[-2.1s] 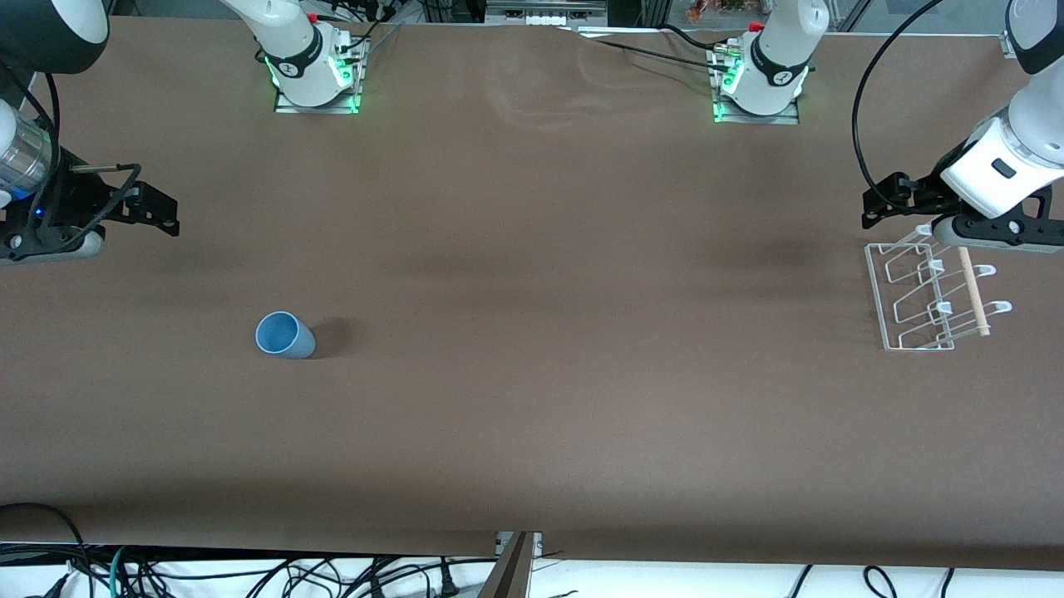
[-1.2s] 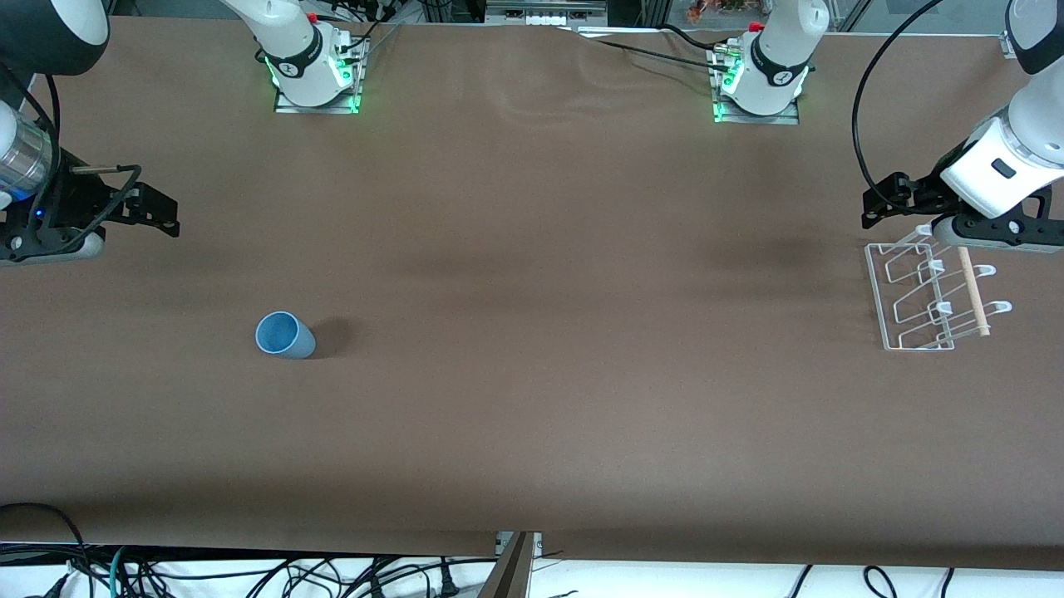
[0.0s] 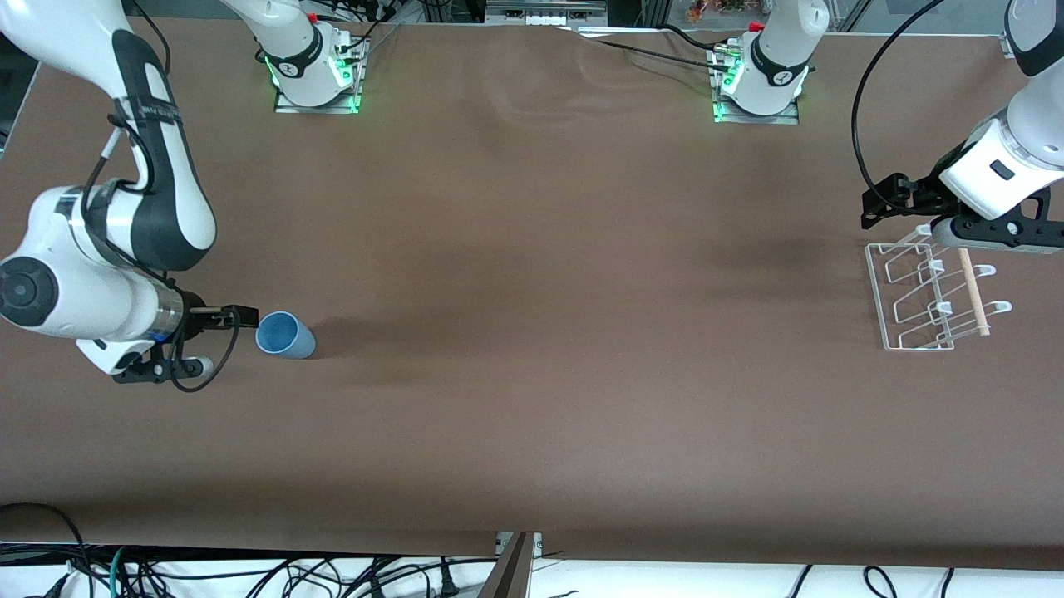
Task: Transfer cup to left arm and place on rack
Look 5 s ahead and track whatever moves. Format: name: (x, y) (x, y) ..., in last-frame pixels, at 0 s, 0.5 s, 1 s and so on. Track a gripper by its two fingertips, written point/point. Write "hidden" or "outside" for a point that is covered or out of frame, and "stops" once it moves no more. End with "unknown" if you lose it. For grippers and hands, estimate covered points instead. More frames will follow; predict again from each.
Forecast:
blue plastic cup: (284, 334) (285, 334) (286, 334) (289, 336) (291, 339) (294, 342) (325, 349) (384, 343) (457, 336) (531, 331) (589, 321)
robot's left gripper: (865, 223)/(928, 229) (865, 223)/(928, 229) (865, 223)/(928, 229) (865, 223)/(928, 229) (865, 223)/(928, 229) (865, 223)/(928, 229) (865, 223)/(928, 229) (865, 223)/(928, 229) (851, 226)/(911, 233) (803, 232)/(856, 252) (767, 252)/(804, 292)
robot's right gripper: (203, 325)/(253, 322) (222, 335)/(269, 333) (232, 335)/(278, 333) (241, 334)/(277, 332) (262, 333)/(264, 333) (270, 338)/(273, 338) (295, 348)/(298, 348) (361, 344)/(363, 344) (424, 338)/(426, 338) (507, 330)/(508, 330) (575, 307)/(577, 307)

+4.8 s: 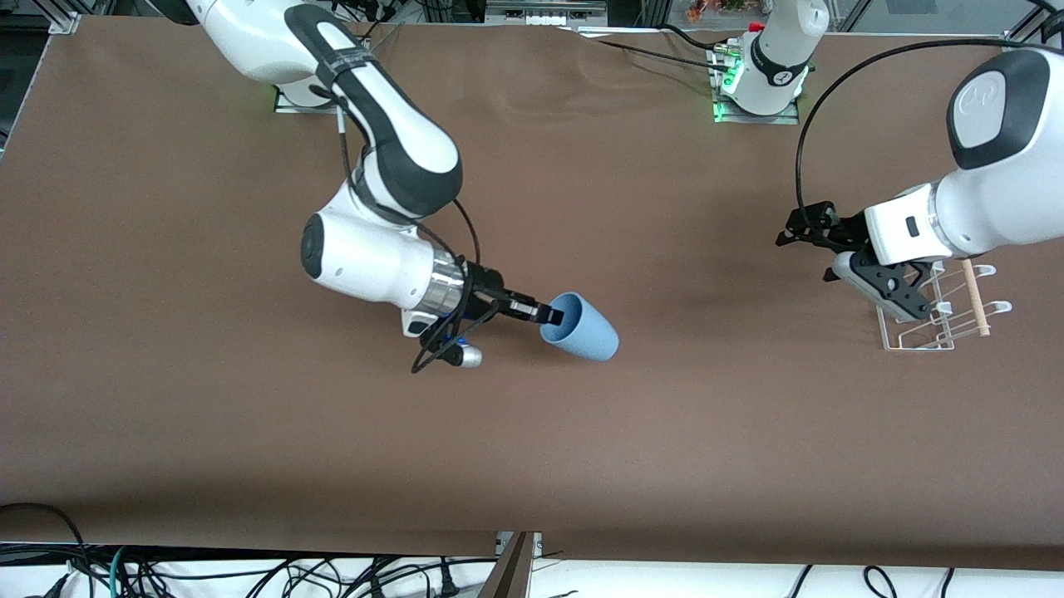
blue plastic cup: (578, 327) (606, 311) (627, 299) (628, 299) (628, 298) (628, 296) (627, 294) (625, 291) (659, 287) hidden hidden
robot's left gripper: (780, 241)/(823, 274) (742, 269)/(771, 317) (705, 271)/(726, 328) (663, 285)/(681, 343) (646, 281)/(660, 341) (637, 275)/(649, 335) (637, 280)/(644, 328) (637, 277)/(642, 323) (673, 269)/(677, 315) (765, 262)/(768, 304) (851, 251)/(861, 291)
robot's right gripper: (557, 318)/(558, 318) (595, 294)/(596, 295) (606, 286)/(607, 287) (606, 286)/(608, 287) (605, 286)/(607, 287) (606, 284)/(607, 285) (605, 283)/(606, 284) (591, 281)/(609, 294) (511, 298)/(536, 321) (430, 328)/(468, 339) (308, 345)/(358, 344)

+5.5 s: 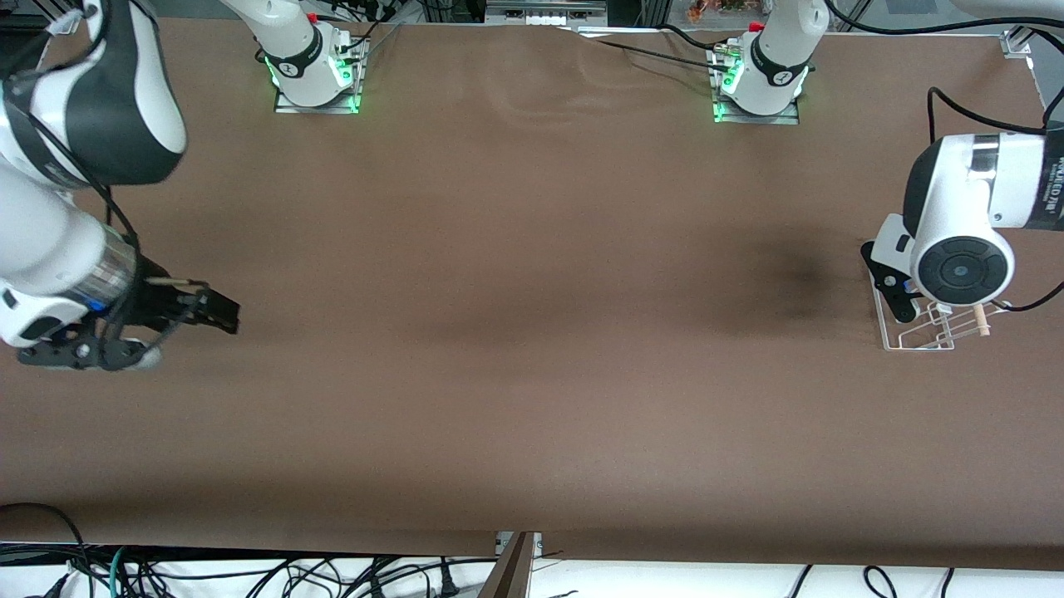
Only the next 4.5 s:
robot's left gripper: (942, 227)/(964, 266) (934, 189)/(966, 220) (952, 195)/(985, 223) (940, 195)/(972, 221) (930, 203)/(961, 228) (919, 212)/(948, 236) (911, 211)/(950, 241) (923, 208)/(972, 234) (895, 209)/(955, 221) (883, 226)/(946, 237)
robot's right gripper: (168, 326)/(232, 327) (121, 282)/(189, 283) (111, 276)/(179, 278) stops

